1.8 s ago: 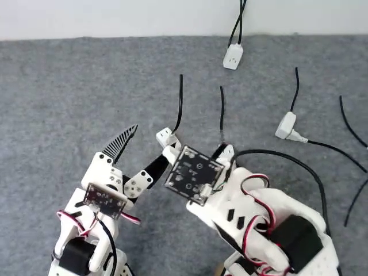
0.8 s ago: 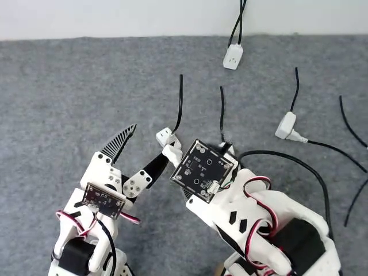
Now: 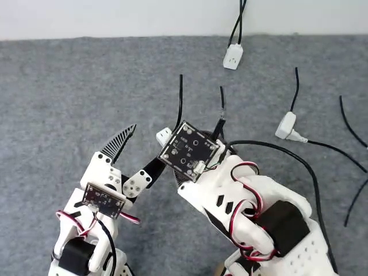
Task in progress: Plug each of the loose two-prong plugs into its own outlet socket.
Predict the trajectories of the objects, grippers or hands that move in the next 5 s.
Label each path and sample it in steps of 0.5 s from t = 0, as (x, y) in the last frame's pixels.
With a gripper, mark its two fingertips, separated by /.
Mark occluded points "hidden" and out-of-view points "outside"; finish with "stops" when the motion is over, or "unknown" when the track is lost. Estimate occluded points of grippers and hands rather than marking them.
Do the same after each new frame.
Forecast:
white two-prong plug with black cord: (189, 147) (189, 146) (184, 145) (183, 142) (186, 136) (177, 120) hidden (167, 121) hidden (189, 139) (192, 127)
left gripper: (136, 124)/(175, 143) (136, 124)/(175, 143) (136, 124)/(175, 143) (137, 124)/(175, 143) (139, 125)/(176, 144) (141, 126)/(178, 145) (146, 128)/(181, 148) (153, 133)/(186, 156) (152, 133)/(185, 155) (149, 130)/(183, 152) (145, 127)/(180, 148)
right gripper: (174, 155)/(192, 141) (173, 155)/(188, 141) (168, 154)/(181, 142) (166, 152)/(177, 144) (167, 150)/(177, 144) (166, 139)/(176, 134) (174, 131)/(184, 125) (168, 139)/(178, 134) (166, 148)/(176, 142) (171, 154)/(180, 149) (175, 146)/(184, 140)

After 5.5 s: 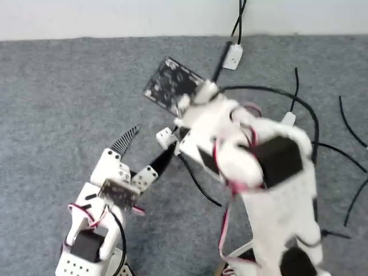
white two-prong plug with black cord: (197, 108) (218, 106) (221, 126) (224, 137) (222, 136) (222, 137) (222, 137) (223, 137) (224, 141) stops
left gripper: (140, 124)/(177, 141) (120, 102)/(154, 112) (111, 95)/(145, 102) stops
right gripper: (177, 128)/(187, 122) (212, 129)/(222, 126) (221, 146)/(231, 143) (224, 153)/(235, 150) (223, 153)/(233, 151) (223, 154)/(233, 151) (224, 154)/(234, 152) (224, 155)/(235, 152) (225, 157)/(235, 154) (224, 159)/(236, 157) (221, 156)/(239, 152)

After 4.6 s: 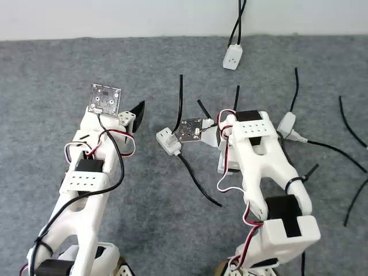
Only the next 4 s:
left gripper: (109, 94)/(144, 100) (109, 94)/(144, 100) (109, 118)/(143, 126) (110, 142)/(141, 152) (111, 169)/(140, 180) (114, 187)/(141, 200) stops
right gripper: (224, 159)/(236, 157) (221, 155)/(240, 151) (225, 161)/(262, 153) (230, 166)/(285, 154) (234, 180)/(295, 164) (249, 202)/(303, 189) (268, 210)/(325, 207) (271, 212)/(328, 209) (271, 212)/(328, 209)

